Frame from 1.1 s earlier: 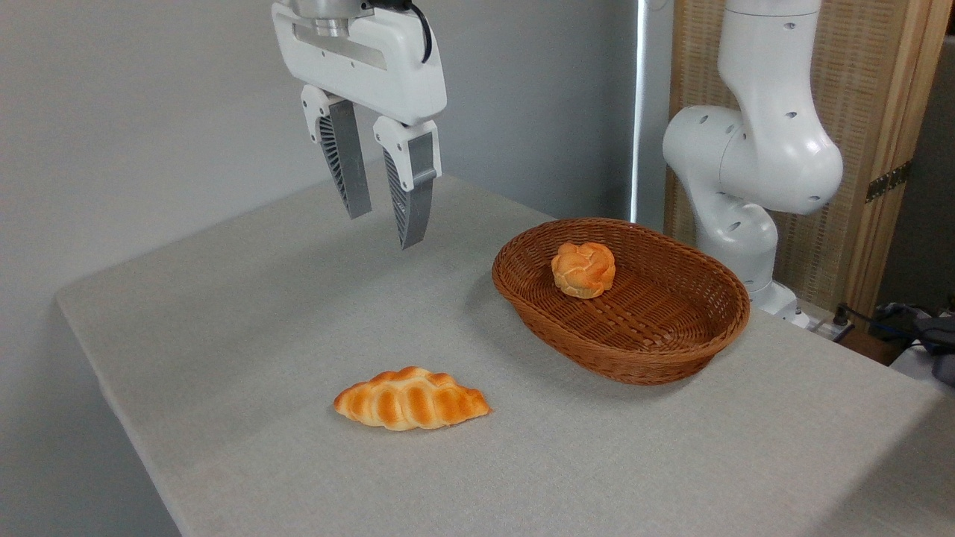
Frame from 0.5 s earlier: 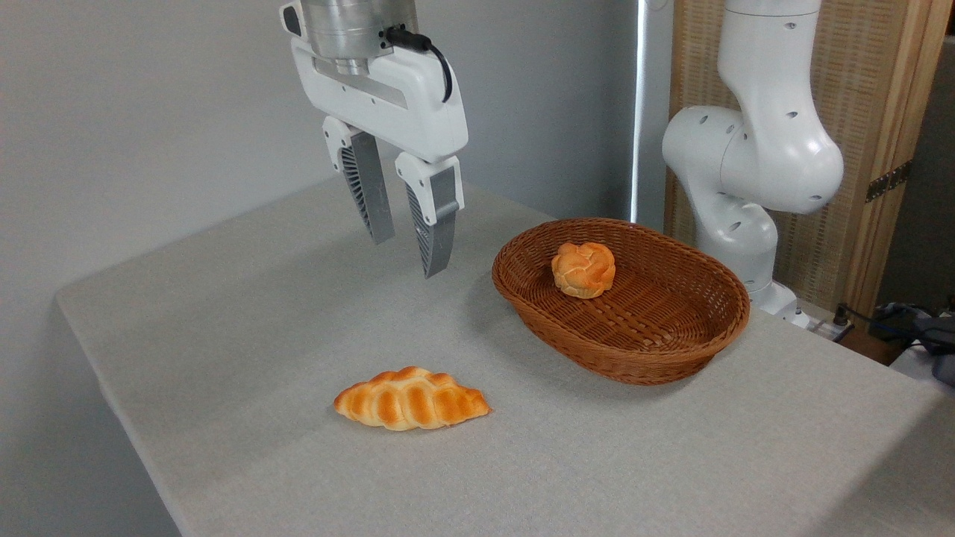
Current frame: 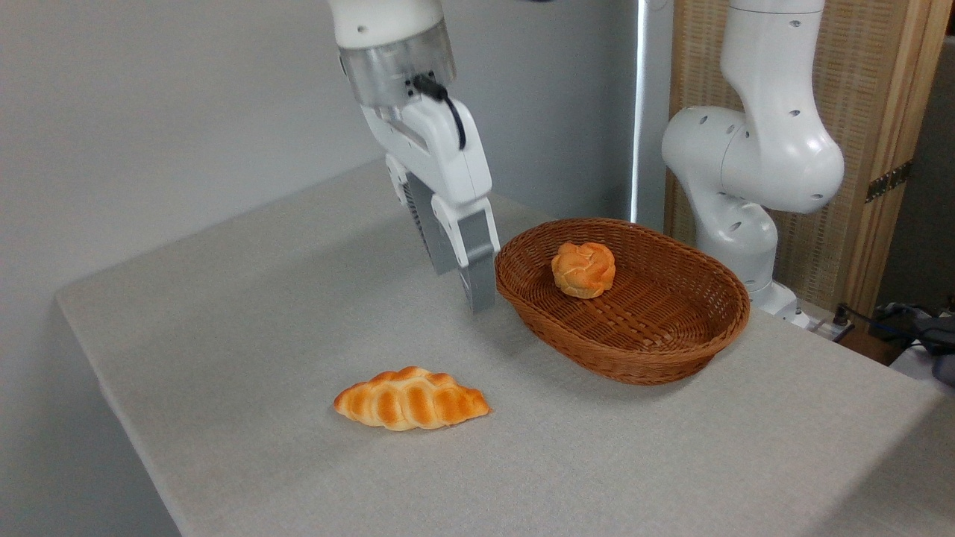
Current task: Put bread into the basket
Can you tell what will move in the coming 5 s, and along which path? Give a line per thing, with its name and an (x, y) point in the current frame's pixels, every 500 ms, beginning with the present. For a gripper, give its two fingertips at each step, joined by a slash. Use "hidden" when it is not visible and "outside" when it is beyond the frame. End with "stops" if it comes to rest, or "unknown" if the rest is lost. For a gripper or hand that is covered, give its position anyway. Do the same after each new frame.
golden croissant: (410, 400) (410, 400) (410, 400) (409, 401) (401, 405) (391, 408) (382, 405) (410, 367) (496, 277) (574, 245) (631, 264)
white gripper with gray fingers: (483, 307)/(446, 270) (483, 357)/(472, 304) (462, 388)/(457, 335) (440, 416)/(442, 362) (417, 431)/(422, 374) (396, 430)/(401, 380) (382, 417)/(389, 381) (411, 376)/(417, 345) (500, 283)/(500, 261) (579, 249)/(573, 229) (636, 267)/(625, 246)

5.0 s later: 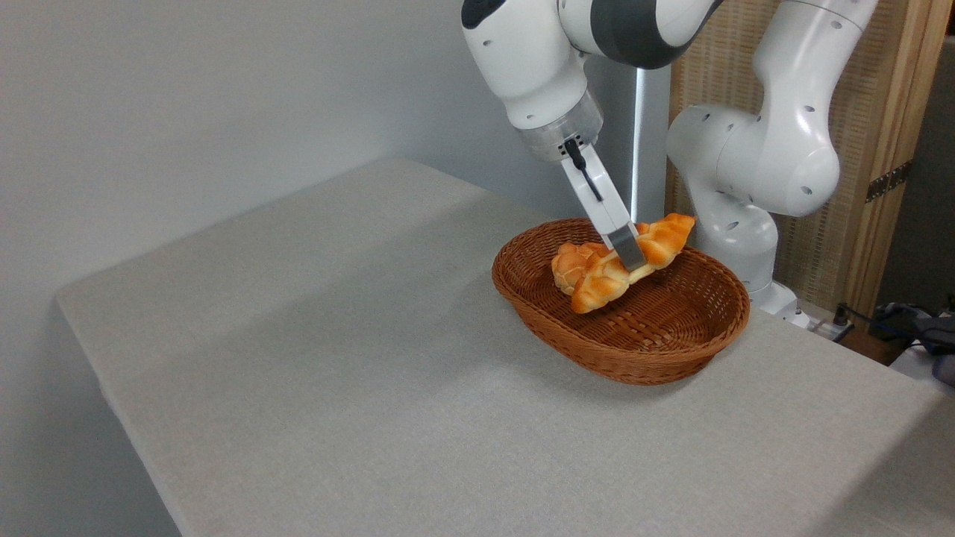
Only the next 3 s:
golden croissant: (631, 264) (619, 286) (616, 286) (613, 303) stops
white gripper with gray fingers: (636, 267)/(625, 246) (628, 300)/(618, 274) (625, 306)/(612, 272) (587, 287)/(567, 248) (471, 279)/(436, 242) (392, 285)/(345, 248) (384, 291)/(332, 258)

